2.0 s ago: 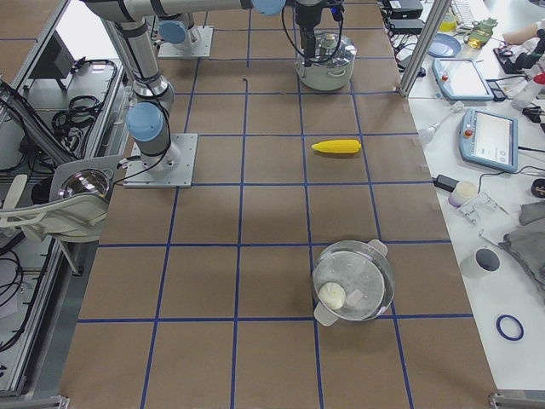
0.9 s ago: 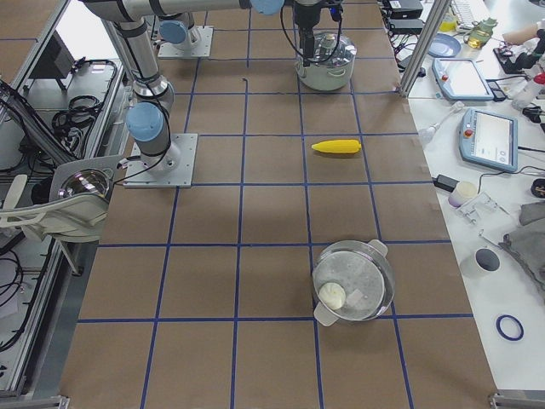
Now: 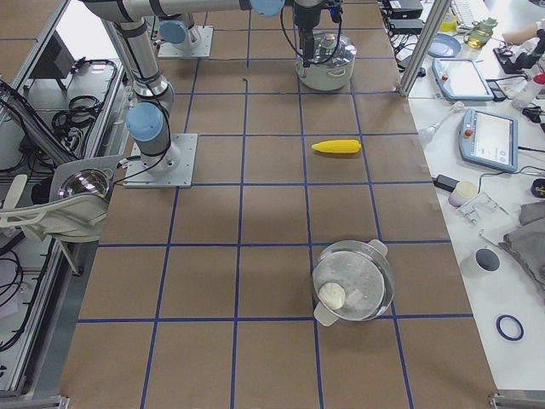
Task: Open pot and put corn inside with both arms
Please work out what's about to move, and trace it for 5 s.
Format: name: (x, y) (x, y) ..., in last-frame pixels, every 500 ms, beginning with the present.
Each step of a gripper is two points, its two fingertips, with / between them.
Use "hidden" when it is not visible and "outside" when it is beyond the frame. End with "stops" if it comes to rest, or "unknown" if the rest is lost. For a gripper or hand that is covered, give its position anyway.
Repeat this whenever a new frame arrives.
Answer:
glass pot lid: (327, 48) (327, 48) (327, 48) (327, 48) (327, 48) (327, 48) (327, 48) (327, 48) (327, 48) (333, 38) (339, 28)
robot's left gripper: outside outside outside outside outside outside (325, 8)/(327, 19) (332, 25)/(334, 36) (329, 35)/(331, 46) (330, 38)/(332, 44) (336, 18)/(337, 25)
robot's right gripper: (303, 50)/(306, 67) (303, 50)/(306, 67) (303, 50)/(306, 67) (303, 50)/(306, 67) (303, 50)/(306, 67) (303, 50)/(306, 67) (303, 50)/(306, 67) (303, 50)/(306, 67) (303, 50)/(306, 67) (303, 50)/(306, 67) (314, 51)/(318, 69)

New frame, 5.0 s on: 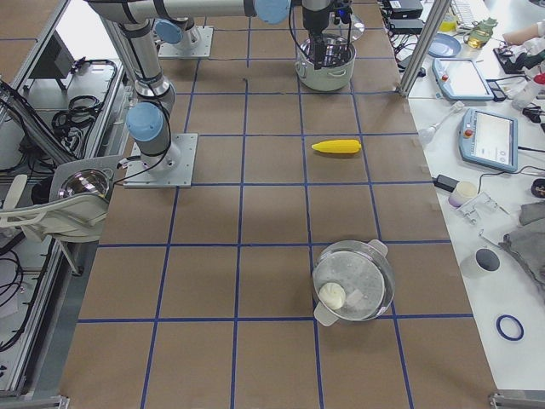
yellow corn cob: (337, 147) (337, 147) (337, 147) (337, 147) (338, 146) (338, 145) (339, 133) (337, 94) (334, 61) (324, 45) (320, 41)
glass pot lid: (339, 28) hidden hidden (300, 26) stops
robot's left gripper: (336, 18)/(337, 25) outside/(328, 5) (313, 7)/(312, 12) (303, 17)/(302, 22) (303, 21)/(301, 26) (305, 16)/(302, 24) outside/(303, 1) outside outside outside outside
robot's right gripper: (314, 51)/(318, 69) (340, 79)/(344, 97) (353, 113)/(357, 130) (349, 134)/(352, 150) (343, 140)/(345, 157) (343, 142)/(346, 155) (349, 137)/(350, 144) (352, 97)/(354, 102) (340, 56)/(341, 62) (329, 39)/(329, 44) (327, 44)/(327, 48)

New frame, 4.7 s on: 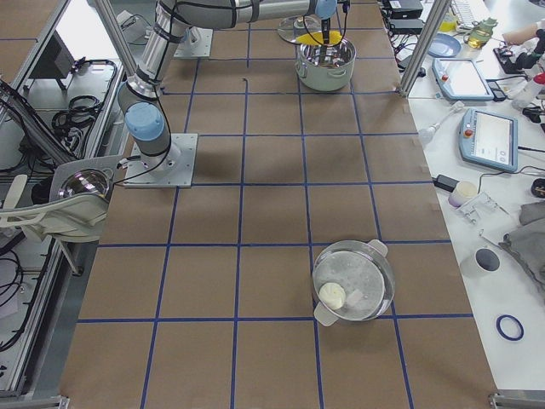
yellow corn cob: (319, 38) (320, 43) (321, 48) (322, 50) (324, 52) (325, 54) (326, 56) stops
robot's right gripper: (326, 39)/(326, 44) (326, 47)/(326, 52) (326, 53)/(326, 57) (329, 50)/(329, 56) (330, 52)/(331, 57) (330, 56)/(330, 61) (330, 54)/(330, 63) (333, 44)/(333, 58) (335, 40)/(335, 55) (322, 43)/(324, 59) (303, 49)/(308, 65)

